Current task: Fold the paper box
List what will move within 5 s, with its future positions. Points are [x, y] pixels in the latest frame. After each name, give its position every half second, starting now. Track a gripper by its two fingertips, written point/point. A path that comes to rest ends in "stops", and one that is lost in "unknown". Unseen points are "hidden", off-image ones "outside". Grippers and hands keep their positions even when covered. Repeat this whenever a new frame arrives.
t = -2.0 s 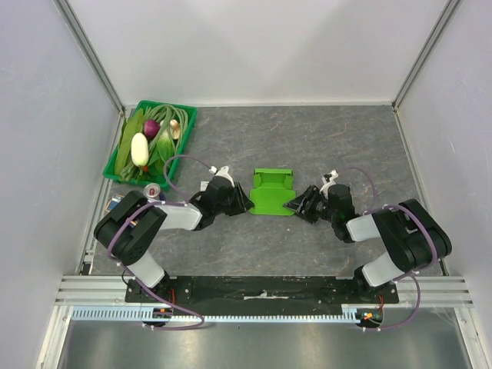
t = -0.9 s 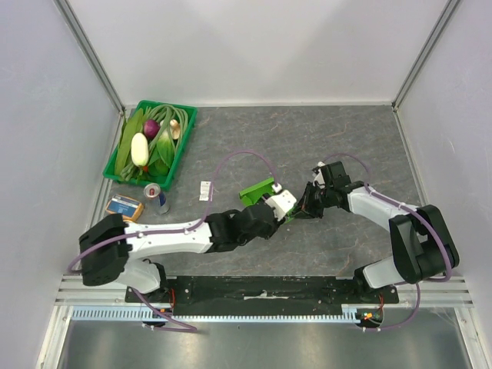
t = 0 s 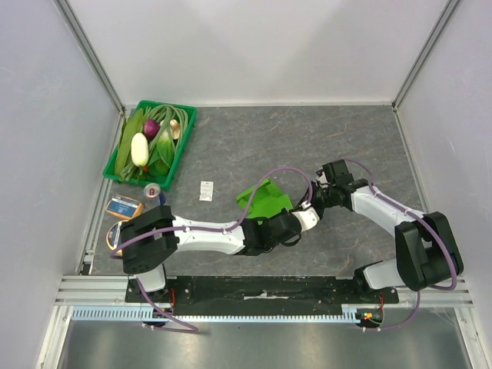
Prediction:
green paper box: [265, 202] [264, 192] [253, 208] [249, 217] [250, 216] [255, 206] [256, 200] [254, 203] [254, 204] stops
robot's left gripper: [282, 221]/[282, 221] [279, 202]/[279, 202] [254, 189]/[254, 189] [250, 196]/[250, 196] [248, 196]/[248, 195] [233, 193]/[250, 182] [218, 211]/[232, 208] [229, 202]/[235, 200] [235, 203]/[238, 203] [239, 207]/[239, 207] [238, 209]/[238, 209]
robot's right gripper: [289, 216]/[289, 216] [304, 172]/[324, 180] [299, 209]/[319, 210] [270, 220]/[287, 209] [268, 210]/[274, 205] [273, 197]/[273, 197] [274, 192]/[274, 192] [273, 195]/[273, 195] [273, 195]/[273, 195] [275, 191]/[278, 188] [293, 210]/[309, 209]

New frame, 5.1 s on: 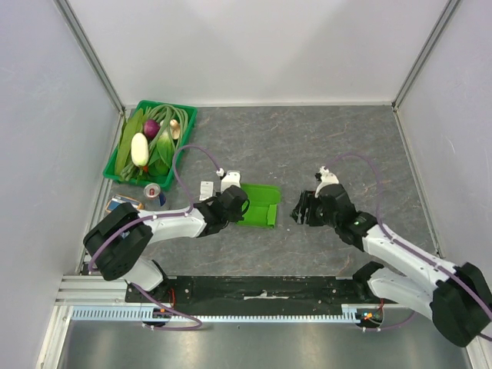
green paper box: [258, 205] [257, 205] [256, 206] [251, 207] [247, 208] [243, 209] [252, 210] [261, 211] [259, 211] stops
robot's left gripper: [237, 209]/[237, 209] [237, 210]/[237, 210] [235, 212]/[235, 212] [234, 214]/[234, 214] [235, 219]/[238, 219] [229, 219]/[235, 218] [235, 220]/[236, 220] [241, 214]/[241, 214] [237, 219]/[242, 218] [225, 217]/[238, 216] [220, 219]/[231, 217]
robot's right gripper: [290, 214]/[305, 214] [272, 216]/[282, 217] [272, 214]/[272, 214] [273, 216]/[273, 216] [274, 217]/[274, 217] [273, 216]/[273, 216] [273, 216]/[273, 216] [281, 217]/[281, 217] [280, 217]/[280, 217] [278, 220]/[281, 219] [268, 223]/[289, 218]

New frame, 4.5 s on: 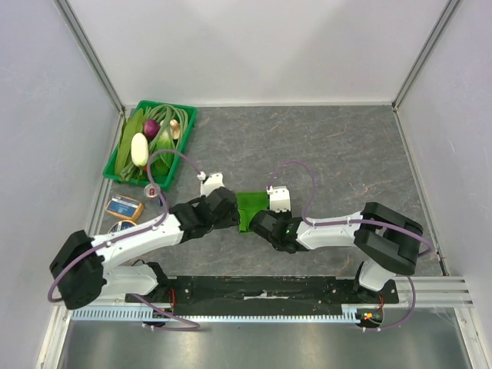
robot's left gripper: [224, 217]/[238, 215] [221, 219]/[232, 218] [233, 220]/[240, 220] [238, 223]/[241, 223] [239, 221]/[239, 221] [238, 222]/[240, 222] [234, 219]/[250, 220] [229, 239]/[234, 239] [230, 234]/[234, 232] [236, 232]/[238, 232] [239, 232]/[239, 232]
robot's right gripper: [278, 220]/[282, 219] [267, 222]/[288, 217] [275, 222]/[285, 220] [275, 224]/[278, 223] [276, 221]/[276, 221] [277, 222]/[277, 222] [271, 223]/[278, 222] [270, 224]/[278, 223] [270, 224]/[276, 223] stops

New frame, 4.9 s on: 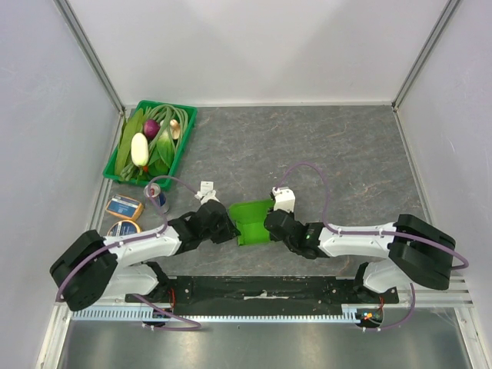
green paper box: [254, 221] [262, 217] [266, 214] [267, 212] [264, 211] [262, 213] stops
robot's left gripper: [238, 233]/[238, 233] [247, 225]/[247, 225] [246, 223]/[246, 223] [245, 222]/[245, 222] [241, 221]/[241, 221] [239, 224]/[242, 224] [229, 223]/[248, 223] [186, 210]/[203, 202] [196, 195]/[214, 192] [205, 192]/[215, 192] [203, 189]/[204, 189]
robot's right gripper: [269, 224]/[273, 224] [270, 226]/[270, 226] [278, 224]/[286, 223] [285, 220]/[292, 219] [281, 218]/[281, 218] [280, 219]/[280, 219] [278, 221]/[283, 220] [277, 210]/[298, 206] [288, 200]/[311, 195] stops

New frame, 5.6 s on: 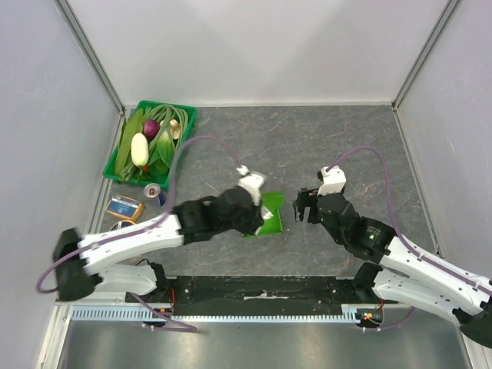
small white packet: [264, 213] hidden [260, 224] [258, 224] [254, 219] stops
robot's left gripper: [259, 220]/[262, 221] [258, 215]/[270, 223] [220, 209]/[231, 212] [215, 215]/[227, 214] [213, 218]/[226, 216] [217, 213]/[231, 213] [224, 197]/[236, 200] [226, 196]/[235, 199] [230, 195]/[236, 197] [233, 193]/[235, 194] [232, 191]/[238, 194]
robot's right gripper: [294, 202]/[318, 198] [303, 200]/[327, 198] [283, 211]/[295, 204] [266, 228]/[266, 228] [262, 222]/[262, 222] [285, 199]/[296, 194] [281, 198]/[288, 193] [279, 196]/[284, 191] [277, 193]/[281, 189] stops

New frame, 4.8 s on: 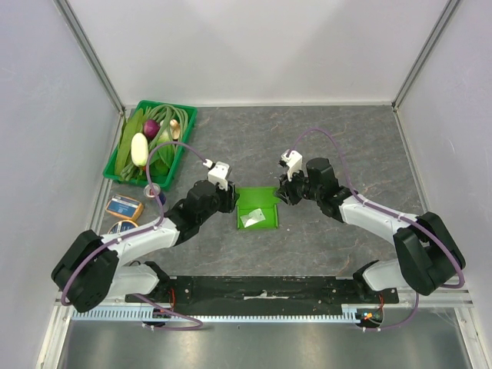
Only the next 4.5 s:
green paper box: [257, 208] [258, 207] [258, 194] [259, 187] [260, 192] [261, 197] [260, 203] [258, 195] [269, 190] [275, 188]
small white packet: [252, 218] [254, 218] [256, 204] [258, 196] [259, 200] hidden [261, 204] [260, 196] [269, 191] [274, 191]
robot's left gripper: [229, 190]/[238, 194] [237, 195]/[237, 195] [237, 173]/[237, 173] [241, 174]/[241, 174] [243, 179]/[243, 179] [246, 186]/[246, 186] [244, 197]/[244, 197] [232, 210]/[232, 210] [233, 211]/[241, 211] [233, 200]/[243, 200]
robot's right gripper: [274, 194]/[278, 190] [277, 193]/[277, 193] [277, 172]/[277, 172] [279, 173]/[279, 173] [281, 182]/[281, 182] [283, 187]/[283, 187] [282, 196]/[282, 196] [280, 204]/[301, 203] [293, 185]/[316, 186] [294, 175]/[310, 171]

